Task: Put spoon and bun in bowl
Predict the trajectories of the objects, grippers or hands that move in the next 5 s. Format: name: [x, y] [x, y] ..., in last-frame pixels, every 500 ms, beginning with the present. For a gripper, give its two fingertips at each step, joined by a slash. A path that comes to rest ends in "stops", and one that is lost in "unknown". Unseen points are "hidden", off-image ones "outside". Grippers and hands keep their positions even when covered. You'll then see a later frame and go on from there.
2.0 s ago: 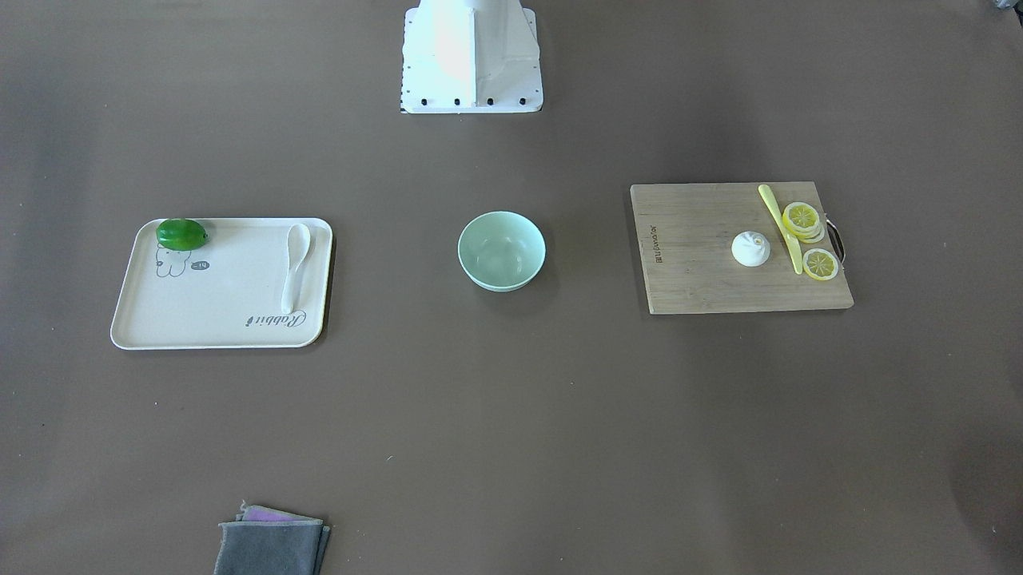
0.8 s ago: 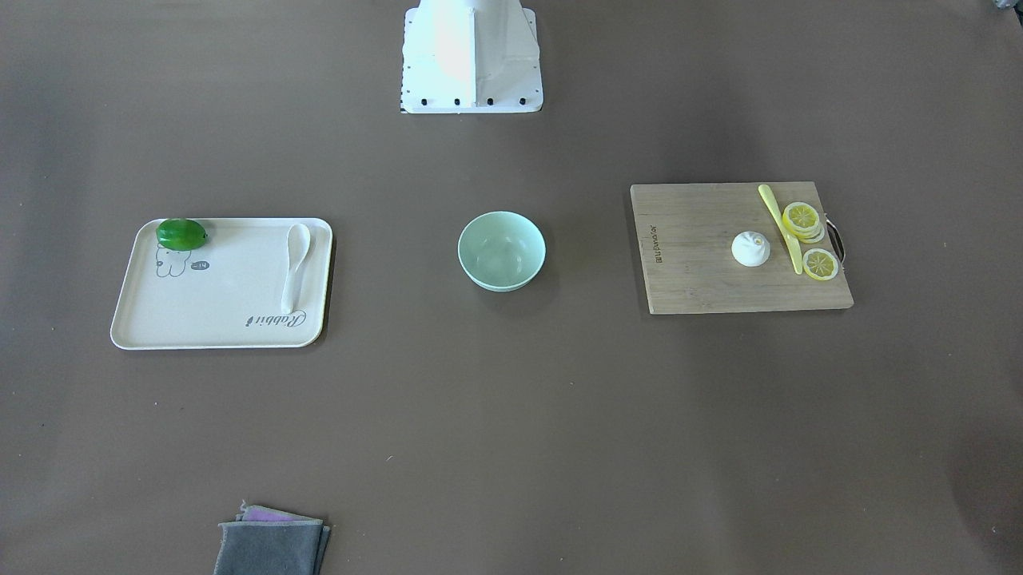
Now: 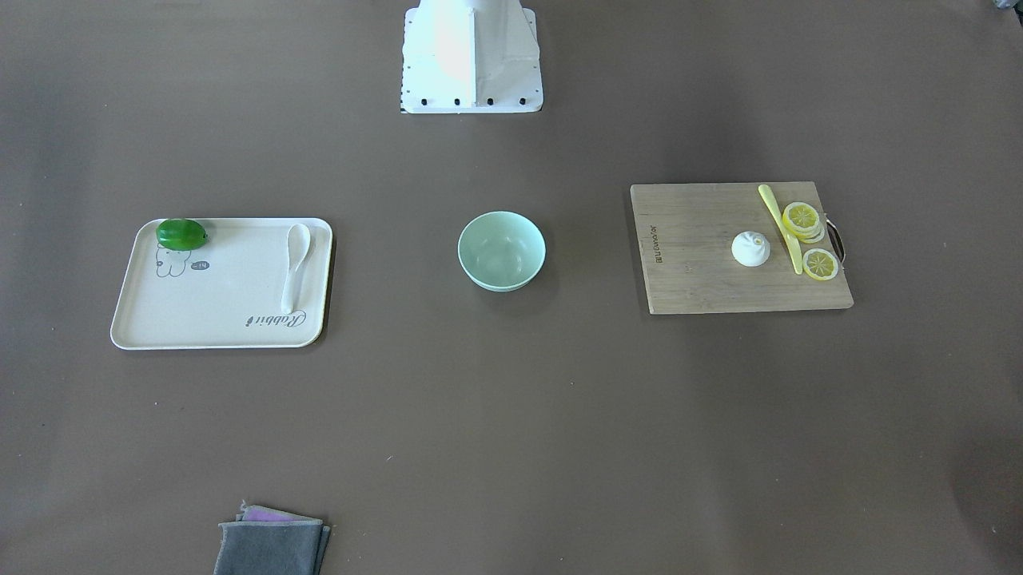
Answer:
robot's left gripper: outside outside outside outside outside/[983, 233] [973, 287]/[910, 272] [908, 293]/[846, 278] [880, 290]/[820, 274] [871, 290]/[812, 274] [871, 290]/[811, 274] [862, 289]/[803, 273]
robot's right gripper: outside outside outside outside [20, 224]/outside [176, 238]/[111, 247] [256, 246]/[196, 251] [304, 261]/[246, 264] [312, 286]/[260, 290] [309, 289]/[273, 291] [301, 282]/[291, 283]

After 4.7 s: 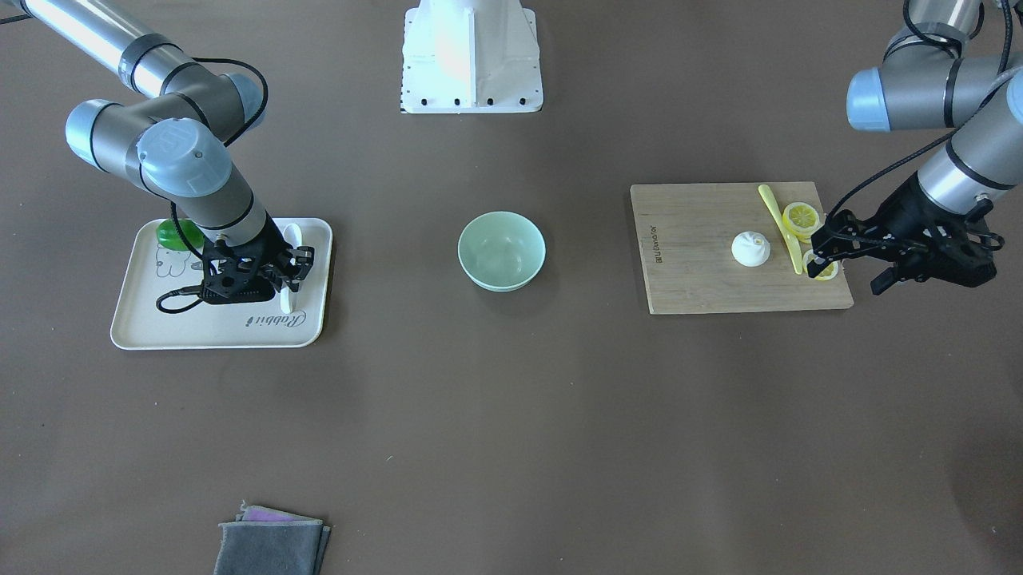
white spoon: [294, 265] [311, 252] [332, 242] [362, 239] [389, 238] [412, 241] [435, 245] [469, 249] [480, 256] [490, 264] [500, 272]
white bun: [751, 248] [751, 248] [751, 248] [751, 248] [750, 247] [747, 246] [742, 245] [714, 249] [682, 245] [649, 241] [617, 237]
robot's left gripper: [871, 290]/[811, 274] [850, 288]/[792, 272] [802, 274]/[748, 258] [802, 259]/[752, 243] [782, 255]/[737, 239] [754, 254]/[740, 249] [751, 246]/[745, 244] [722, 250]/[718, 249] [708, 252]/[703, 251] [703, 252]/[699, 250] [636, 240]/[633, 239]
robot's right gripper: [302, 288]/[282, 289] [307, 275]/[296, 276] [343, 265]/[332, 266] [380, 257]/[368, 258] [390, 262]/[379, 263] [406, 268]/[394, 269] [441, 269]/[429, 270] [474, 272]/[463, 273] [492, 272]/[481, 273] [508, 267]/[497, 268] [518, 271]/[469, 276]

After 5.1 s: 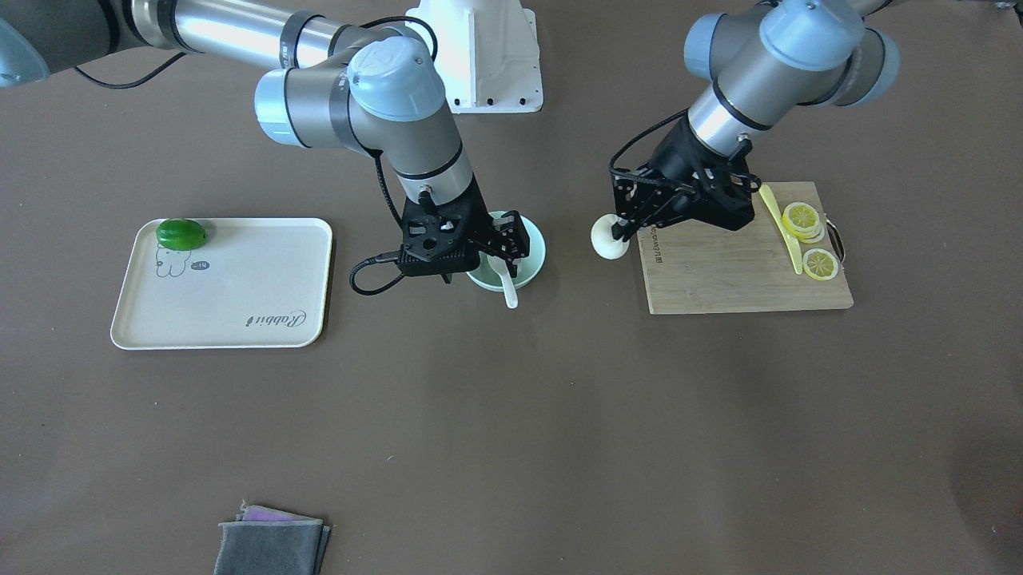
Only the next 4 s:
white bun: [611, 236] [573, 236] [535, 235] [504, 235] stops
robot's left gripper: [616, 236]/[612, 235] [523, 225]/[519, 224] [511, 239]/[501, 237] [552, 241]/[497, 230] [662, 245]/[599, 241] [898, 258]/[814, 253] outside/[1008, 262] outside outside
robot's right gripper: [511, 274]/[456, 279] [389, 273]/[325, 286] [270, 259]/[204, 278] [173, 258]/[105, 276] [22, 241]/outside outside outside stops

